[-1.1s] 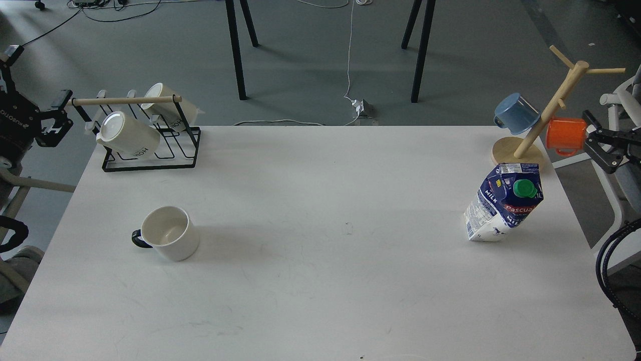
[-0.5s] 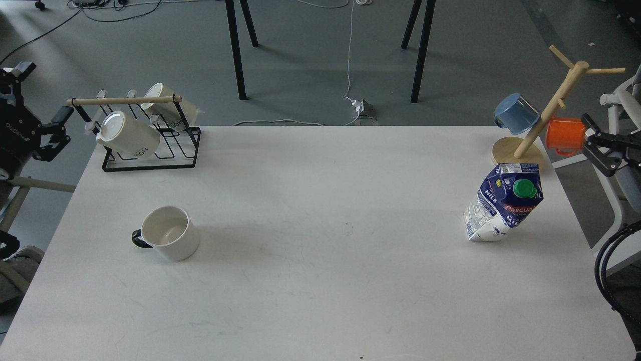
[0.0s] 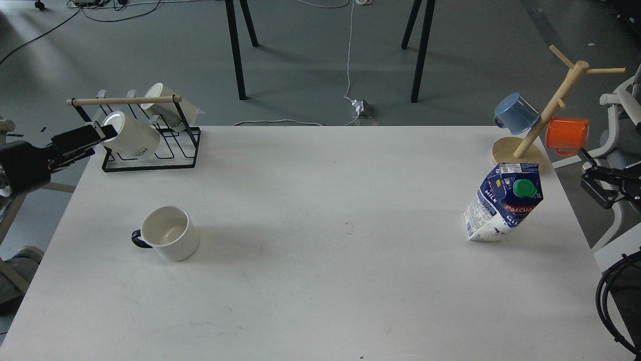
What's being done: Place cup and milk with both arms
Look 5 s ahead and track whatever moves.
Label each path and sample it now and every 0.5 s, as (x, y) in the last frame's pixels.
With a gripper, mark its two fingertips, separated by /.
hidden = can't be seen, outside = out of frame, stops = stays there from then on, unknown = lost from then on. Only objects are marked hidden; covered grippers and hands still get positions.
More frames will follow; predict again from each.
white mug with black handle: (168, 233) (168, 233) (168, 233) (168, 233) (167, 231) (193, 227) (243, 225) (293, 223) (310, 217) stops
robot's left gripper: (115, 172)/(81, 173) (142, 226)/(110, 207) (155, 242)/(125, 225) (160, 249)/(138, 237) (151, 244)/(151, 244) (187, 192)/(187, 192) (284, 227)/(281, 224) (288, 244)/(273, 228) (280, 189)/(258, 184) (205, 138)/(205, 163) (200, 154)/(200, 180)
robot's right gripper: (637, 127)/(583, 150) (635, 133)/(581, 155) (635, 133)/(582, 155) (635, 136)/(582, 158) (636, 143)/(583, 164) (638, 150)/(586, 170) outside/(589, 174) (640, 156)/(589, 175) (636, 190)/(586, 207) (528, 248)/(490, 262) (521, 227)/(483, 239)

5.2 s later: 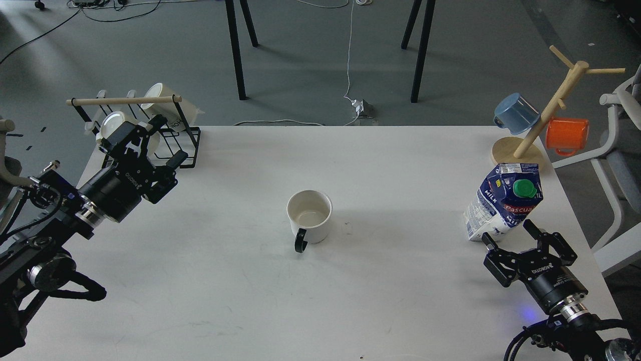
blue and white milk carton: (503, 202) (498, 201) (485, 199) (439, 196) (405, 201) (395, 200) (382, 201) (371, 206) stops
robot's left gripper: (199, 155)/(199, 181) (196, 161)/(195, 187) (193, 164)/(191, 189) (192, 166)/(190, 192) (192, 175)/(189, 200) (189, 180)/(185, 204) (188, 180)/(184, 205) (190, 184)/(185, 208) stops
robot's right gripper: (523, 222)/(484, 233) (514, 200)/(477, 209) (489, 202)/(476, 205) (446, 191)/(435, 196) (411, 204)/(400, 209) (402, 201)/(391, 208) (389, 200)/(377, 208) (379, 208)/(365, 219) (392, 205)/(361, 230) (393, 221)/(362, 246) (517, 192)/(475, 211)

